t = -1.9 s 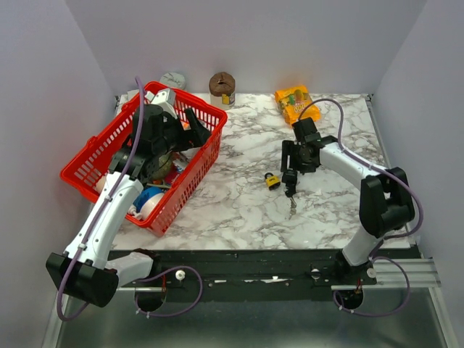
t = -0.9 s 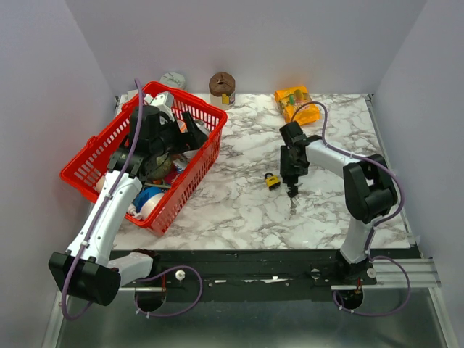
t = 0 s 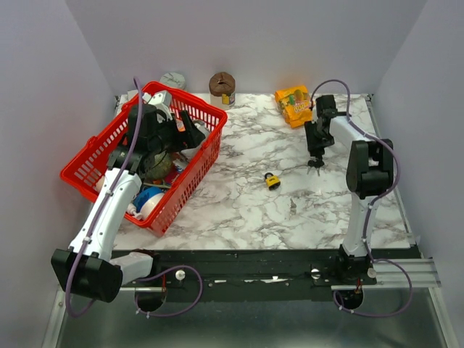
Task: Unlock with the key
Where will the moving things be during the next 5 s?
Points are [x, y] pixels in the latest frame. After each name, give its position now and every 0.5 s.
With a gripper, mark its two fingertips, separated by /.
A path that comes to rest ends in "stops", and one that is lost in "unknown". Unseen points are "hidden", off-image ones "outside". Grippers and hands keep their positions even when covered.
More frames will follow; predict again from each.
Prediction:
black padlock with keys: [316, 151] [315, 141] [315, 141] hidden [315, 141] stops
small silver keys: [293, 207] [293, 207] [293, 207] [293, 207] [293, 207] [293, 207] [293, 208] [292, 210] [288, 211] [288, 207] [285, 189]
robot's left gripper: [182, 139]/[203, 135] [180, 136]/[202, 133] [165, 128]/[189, 122] [160, 122]/[182, 112] [215, 148]/[238, 144] [218, 144]/[241, 141] [221, 148]/[244, 145] [219, 151]/[242, 150] [219, 152]/[243, 151] [225, 156]/[247, 155] [256, 157]/[278, 157]
robot's right gripper: [309, 149]/[321, 147] [305, 141]/[320, 138] [304, 133]/[324, 131] [283, 151]/[303, 148] [269, 176]/[287, 173] [280, 189]/[296, 187] [284, 204]/[296, 204] [285, 208]/[292, 209] [288, 207]/[289, 207] [290, 202]/[290, 202] [287, 189]/[287, 189]

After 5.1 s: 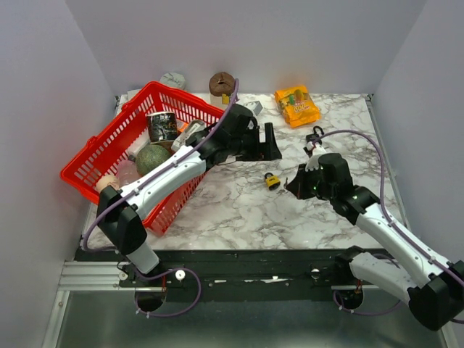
small silver keys: [285, 186] [290, 179] [294, 176] [292, 177] [292, 178] [289, 176] [284, 180] stops
robot's left gripper: [260, 157]/[281, 156] [279, 165]/[299, 163] [282, 169]/[301, 165] [293, 170]/[299, 168] [295, 169]/[295, 169] [289, 168]/[289, 168] [283, 165]/[283, 165] [285, 174]/[285, 174] [287, 170]/[287, 170] stops
robot's right gripper: [287, 187]/[287, 187] [292, 178]/[292, 178] [297, 173]/[297, 173] [296, 173]/[296, 173] [292, 175]/[292, 175] [289, 175]/[295, 174] [289, 175]/[302, 172] [286, 183]/[294, 178] [287, 184]/[290, 181] [288, 180]/[292, 175] [288, 178]/[289, 176]

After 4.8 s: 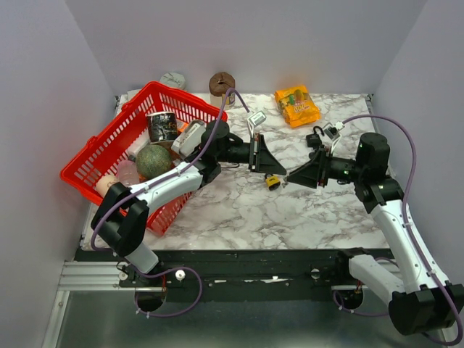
small silver keys: [285, 181] [286, 183] [286, 181] [294, 167] [318, 159] [332, 157] [332, 158] [332, 159] [323, 162] [293, 180] [284, 184]
robot's left gripper: [287, 171]/[287, 171] [288, 171]/[288, 171] [289, 171]/[289, 171] [283, 165]/[294, 166] [275, 157]/[297, 155] [263, 179]/[285, 173] [263, 185]/[282, 178] [267, 184]/[278, 181] [268, 184]/[278, 182] [275, 166]/[285, 162] [269, 177]/[279, 173]
robot's right gripper: [288, 178]/[290, 175] [287, 178]/[288, 177] [287, 178]/[287, 178] [293, 165]/[293, 165] [323, 155]/[323, 155] [333, 155]/[333, 155] [334, 156]/[334, 156] [334, 157]/[334, 157] [327, 159]/[327, 159] [292, 180]/[292, 180] [285, 184]/[285, 184]

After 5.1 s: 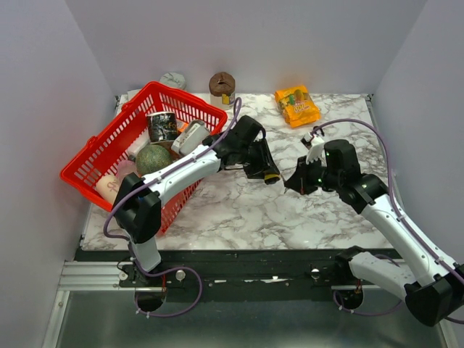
small silver keys: [284, 184] [284, 186] [283, 186] [283, 186] [283, 186] [282, 186] [279, 188] [271, 192] [279, 196] [283, 192] [281, 187]
robot's right gripper: [285, 184]/[285, 184] [284, 187]/[284, 187] [285, 188]/[285, 188] [285, 191]/[285, 191] [284, 187]/[284, 187] [284, 187]/[284, 187] [282, 187]/[282, 187] [273, 193]/[273, 193] [281, 198]/[281, 198] [286, 196]/[286, 196] [284, 189]/[284, 189]

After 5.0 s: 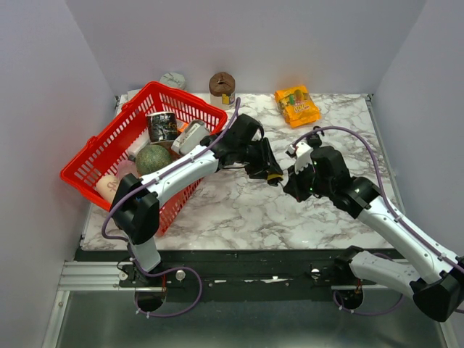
small silver keys: [281, 187] [276, 188] [272, 187] [267, 187] [265, 188] [268, 189] [272, 190] [274, 191] [274, 189] [275, 187] [276, 185]
robot's right gripper: [284, 189]/[284, 189] [280, 190]/[280, 190] [276, 192]/[276, 192] [270, 190]/[270, 190] [267, 192]/[267, 192] [268, 196]/[268, 196] [279, 204]/[279, 204] [278, 198]/[278, 198] [278, 194]/[278, 194] [277, 190]/[277, 190] [278, 186]/[278, 186]

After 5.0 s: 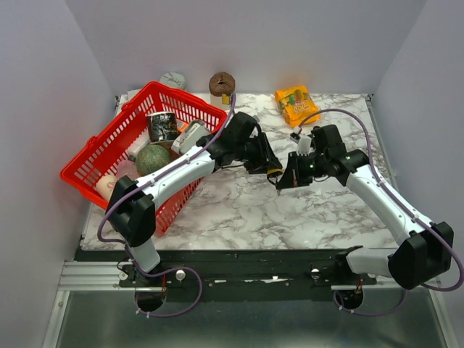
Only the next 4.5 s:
yellow padlock: [274, 171] [274, 165] [276, 159] [277, 158] [280, 154] [281, 142] [283, 134] [284, 128] [288, 121] [290, 129]
small silver keys: [276, 185] [276, 180] [276, 173] [276, 169] [279, 165] [279, 153] [281, 146] [281, 143] [284, 136] [287, 147]
robot's left gripper: [272, 171]/[281, 167] [272, 165]/[282, 161] [274, 158]/[283, 154] [274, 157]/[284, 154] [277, 153]/[287, 150] [278, 142]/[288, 139] [280, 134]/[290, 131] [282, 130]/[291, 127] [287, 120]/[294, 118] [288, 132]/[295, 130]
robot's right gripper: [278, 186]/[278, 186] [277, 181]/[277, 181] [278, 173]/[278, 173] [279, 167]/[279, 167] [282, 161]/[282, 161] [282, 149]/[282, 149] [284, 140]/[284, 140] [285, 137]/[285, 137] [288, 129]/[288, 129] [291, 140]/[297, 139]

